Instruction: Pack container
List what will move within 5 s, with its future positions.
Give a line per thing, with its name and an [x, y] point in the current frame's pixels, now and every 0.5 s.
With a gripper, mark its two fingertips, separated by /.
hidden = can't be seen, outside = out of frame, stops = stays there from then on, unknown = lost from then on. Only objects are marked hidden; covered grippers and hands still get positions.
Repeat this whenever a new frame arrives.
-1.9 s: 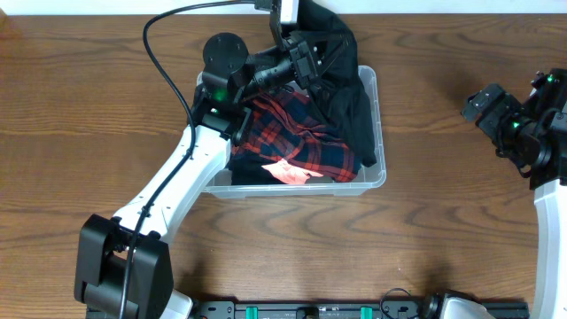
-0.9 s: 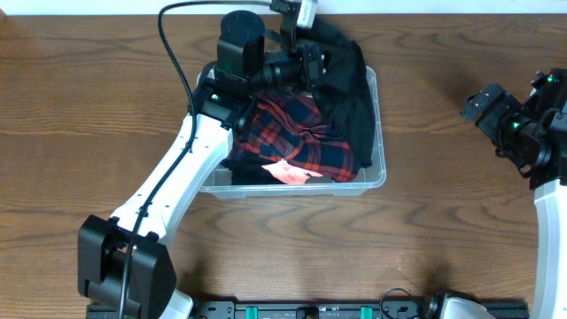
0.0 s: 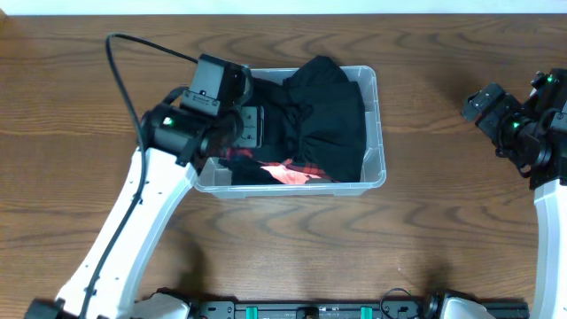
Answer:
black garment: [306, 118] [304, 122] [304, 125] [304, 125] [303, 125] [303, 125] [301, 127] stops
left gripper: [260, 120]/[260, 133] [271, 126]/[267, 139] [276, 129]/[271, 143] [283, 119]/[277, 136] [293, 103]/[285, 125] [303, 86]/[294, 113] [313, 92]/[304, 115] [319, 101]/[310, 120] [213, 130]/[153, 137] [145, 175]/[43, 181] [167, 189]/[69, 208]

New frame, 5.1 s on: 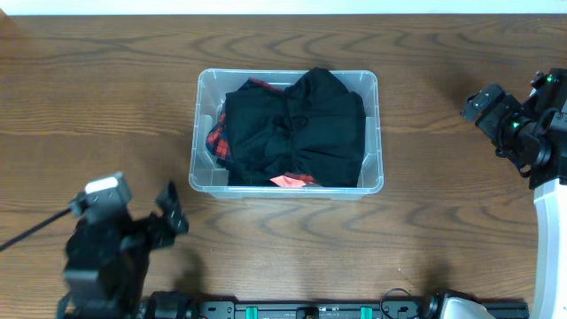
left gripper: [171, 182]/[78, 198] [194, 169]/[121, 190] [195, 183]/[126, 208] stops
right gripper: [464, 113]/[471, 98] [464, 113]/[471, 98] [464, 113]/[471, 98] [464, 113]/[471, 98] [464, 113]/[471, 98] [457, 123]/[488, 114] [444, 141]/[517, 141] [426, 177]/[501, 182] [416, 191]/[488, 198] [412, 194]/[482, 200] [409, 196]/[477, 201]

